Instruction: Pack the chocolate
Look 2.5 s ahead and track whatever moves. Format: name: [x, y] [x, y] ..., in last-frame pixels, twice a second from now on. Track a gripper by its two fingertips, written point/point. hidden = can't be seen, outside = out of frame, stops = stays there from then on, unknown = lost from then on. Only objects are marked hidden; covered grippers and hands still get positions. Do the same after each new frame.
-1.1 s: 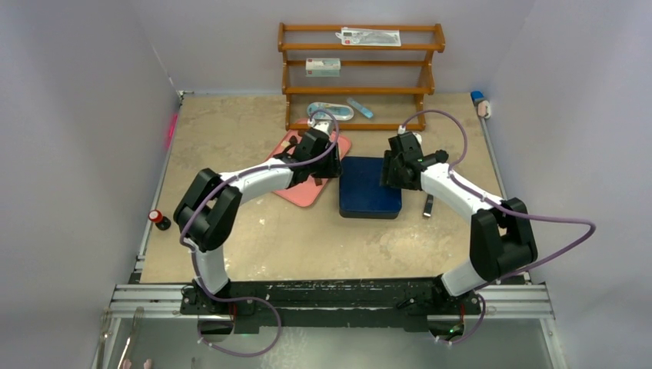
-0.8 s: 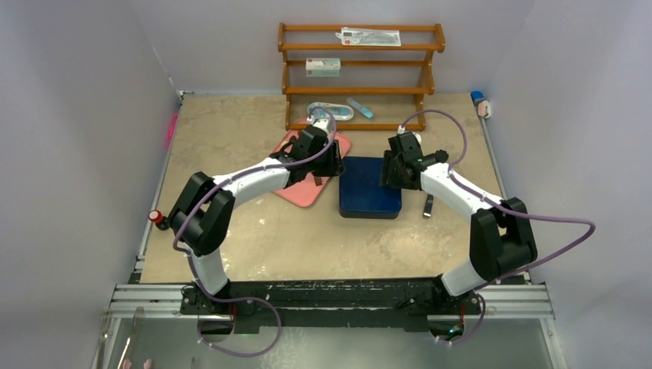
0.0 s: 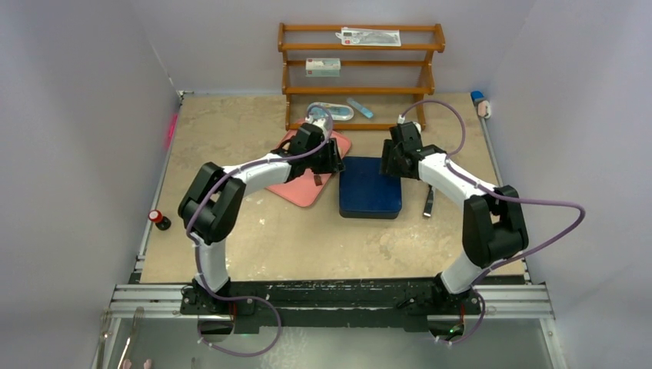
robot's left gripper: [335, 168]/[345, 168] [338, 166]/[347, 165] [338, 165]/[348, 164] [335, 156]/[347, 155] [305, 159]/[321, 161] [286, 180]/[303, 181]
robot's right gripper: [385, 170]/[402, 172] [383, 164]/[399, 167] [382, 162]/[399, 165] [386, 152]/[406, 154] [408, 163]/[430, 166] [421, 167]/[446, 174]

